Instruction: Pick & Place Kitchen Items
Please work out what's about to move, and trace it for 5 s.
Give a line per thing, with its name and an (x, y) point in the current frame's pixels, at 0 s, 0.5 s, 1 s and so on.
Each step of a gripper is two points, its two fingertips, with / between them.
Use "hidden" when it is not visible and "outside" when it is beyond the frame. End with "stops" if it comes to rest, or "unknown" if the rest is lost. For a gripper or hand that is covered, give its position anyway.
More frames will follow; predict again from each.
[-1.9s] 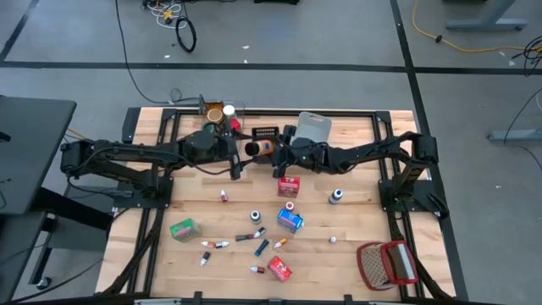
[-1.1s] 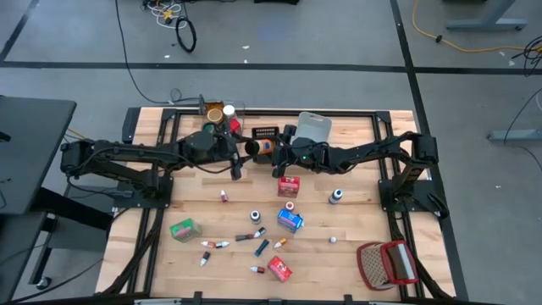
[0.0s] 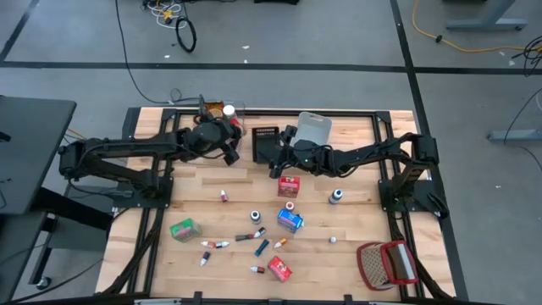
robot's left gripper: (232, 125)/(240, 136) (226, 131)/(234, 140) (227, 136)/(235, 144) (226, 131)/(234, 140) (217, 122)/(227, 134) (217, 119)/(227, 132) (233, 130)/(240, 146) (250, 159)/(250, 177) (250, 158)/(251, 175) (242, 152)/(242, 171) (222, 158)/(221, 177)
robot's right gripper: (259, 152)/(265, 135) (259, 154)/(264, 137) (258, 156)/(263, 138) (258, 156)/(262, 139) (257, 160)/(260, 142) (256, 162)/(260, 144) (255, 171)/(256, 153) (256, 182)/(256, 162) (265, 184)/(265, 165) (264, 191)/(263, 172) (260, 211)/(254, 192)

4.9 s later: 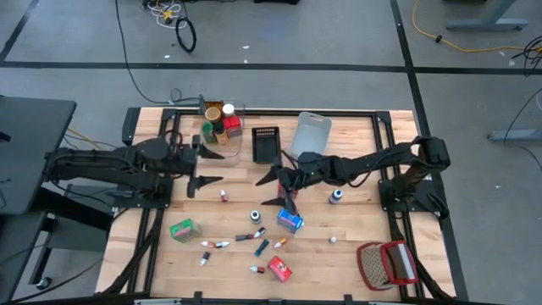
dark green dropper bottle: (255, 217) (255, 217) (255, 217) (255, 217) (254, 213) (251, 186) (259, 132) (261, 133) (262, 134) stops
robot's left gripper: (224, 158)/(223, 177) (216, 153)/(216, 172) (218, 157)/(218, 176) (217, 154)/(218, 172) (217, 153)/(218, 172) (217, 153)/(218, 171) (217, 153)/(218, 172) (217, 154)/(218, 172) (217, 153)/(218, 171) (216, 150)/(218, 169) (216, 148)/(218, 167)
robot's right gripper: (261, 206)/(256, 187) (250, 221)/(247, 203) (254, 222)/(251, 206) (253, 223)/(250, 211) (253, 219)/(250, 211) (242, 189)/(241, 182) (256, 130)/(260, 124) (261, 133)/(265, 128) (257, 130)/(260, 125) stops

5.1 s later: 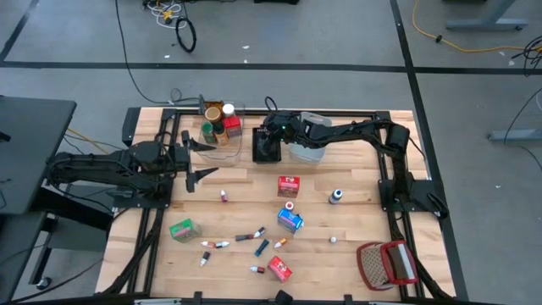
blue dropper bottle: (335, 197) (335, 197) (335, 197) (335, 197) (335, 197) (335, 197) (335, 197) hidden hidden hidden (276, 137)
robot's right gripper: (256, 134)/(261, 127) (254, 130)/(260, 122) (257, 140)/(261, 128) (278, 164)/(281, 150) (315, 188)/(322, 177) (326, 196)/(335, 185) (332, 200)/(340, 189) (332, 196)/(336, 191) (323, 187)/(326, 182) (297, 146)/(301, 141) (278, 135)/(280, 130)

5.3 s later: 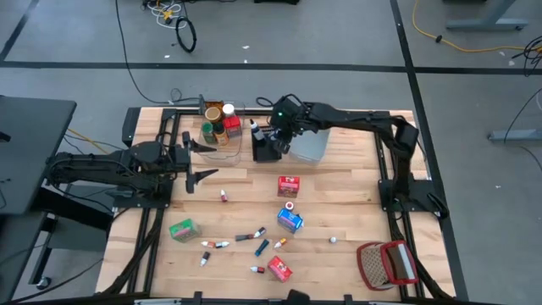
robot's left gripper: (216, 150)/(218, 169) (216, 151)/(218, 170) (216, 151)/(218, 170) (216, 151)/(218, 170) (216, 154)/(218, 172) (220, 165)/(219, 183) (233, 174)/(233, 190) stops
robot's right gripper: (278, 135)/(280, 130) (276, 135)/(278, 129) (267, 129)/(271, 118) (250, 112)/(256, 102) (238, 152)/(240, 142) (240, 201)/(238, 189) (261, 213)/(258, 201) (279, 196)/(279, 185) (283, 203)/(284, 192) (290, 211)/(290, 198) (292, 214)/(292, 200)

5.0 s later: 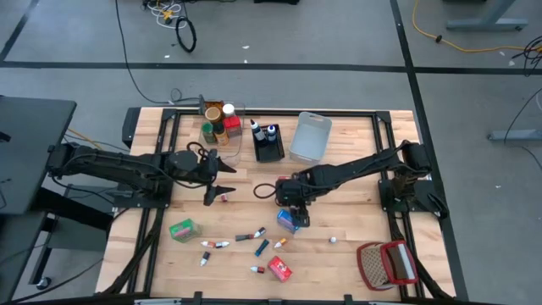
robot's left gripper: (236, 172)/(236, 189) (236, 172)/(236, 189) (236, 172)/(236, 189) (237, 171)/(236, 188) (237, 171)/(237, 188) (237, 170)/(237, 188) (236, 172)/(236, 189) (228, 184)/(224, 200) (226, 192)/(218, 207) (225, 197)/(221, 206) (239, 182)/(239, 186)
robot's right gripper: (292, 214)/(292, 200) (289, 209)/(289, 203) (268, 190)/(267, 183) (266, 146)/(267, 139) (274, 142)/(276, 136) (273, 143)/(275, 134) (261, 140)/(264, 131) (254, 175)/(255, 167) (258, 183)/(258, 174) (257, 182)/(256, 174) (255, 180)/(254, 172)

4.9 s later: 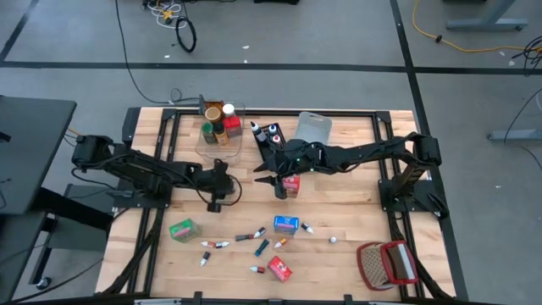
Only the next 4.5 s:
small pink bottle: hidden (255, 164) hidden hidden hidden hidden (272, 153) stops
small brown tube: (244, 237) (244, 237) (244, 237) (244, 237) (244, 237) (244, 237) (244, 237) (244, 237) (247, 223) (252, 200)
robot's left gripper: (233, 189)/(233, 192) (257, 162)/(257, 167) (273, 152)/(274, 156) (272, 146)/(274, 154) (266, 144)/(269, 154) (247, 185)/(245, 195) (242, 225)/(239, 236) (245, 231)/(242, 246) (245, 228)/(244, 237) (252, 202)/(253, 204)
robot's right gripper: (255, 181)/(254, 172) (254, 180)/(253, 171) (252, 166)/(253, 157) (281, 156)/(284, 148) (279, 163)/(281, 155) (278, 163)/(281, 155) (277, 163)/(280, 155) (274, 170)/(277, 161) stops

